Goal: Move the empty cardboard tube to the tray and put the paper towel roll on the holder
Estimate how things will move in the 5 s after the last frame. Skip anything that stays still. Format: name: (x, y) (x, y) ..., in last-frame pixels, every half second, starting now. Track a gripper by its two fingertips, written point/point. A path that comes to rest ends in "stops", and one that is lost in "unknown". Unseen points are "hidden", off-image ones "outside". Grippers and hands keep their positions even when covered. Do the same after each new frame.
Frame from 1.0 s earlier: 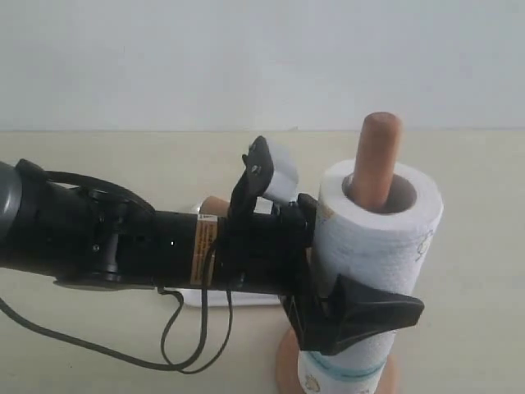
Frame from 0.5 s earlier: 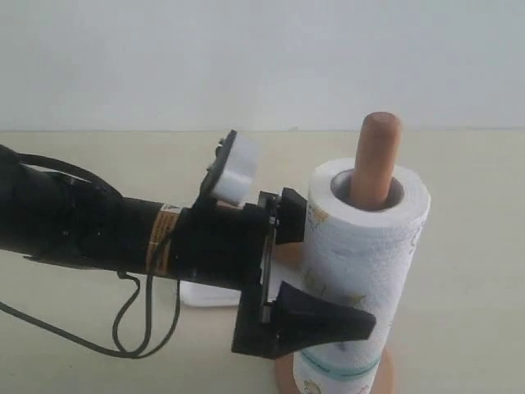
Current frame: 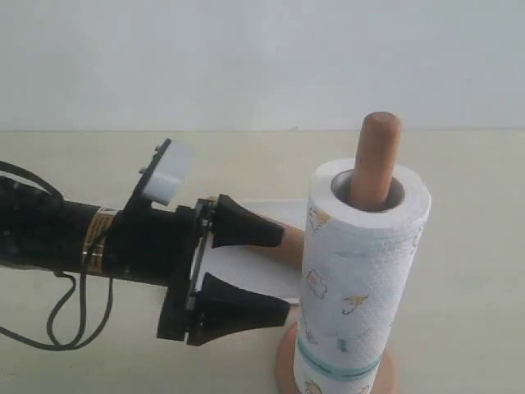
robot's left gripper: (288, 237)/(293, 313) (193, 237)/(194, 251) (189, 240)/(190, 242) (189, 240)/(190, 242) (149, 175)/(150, 178) outside outside outside outside outside outside

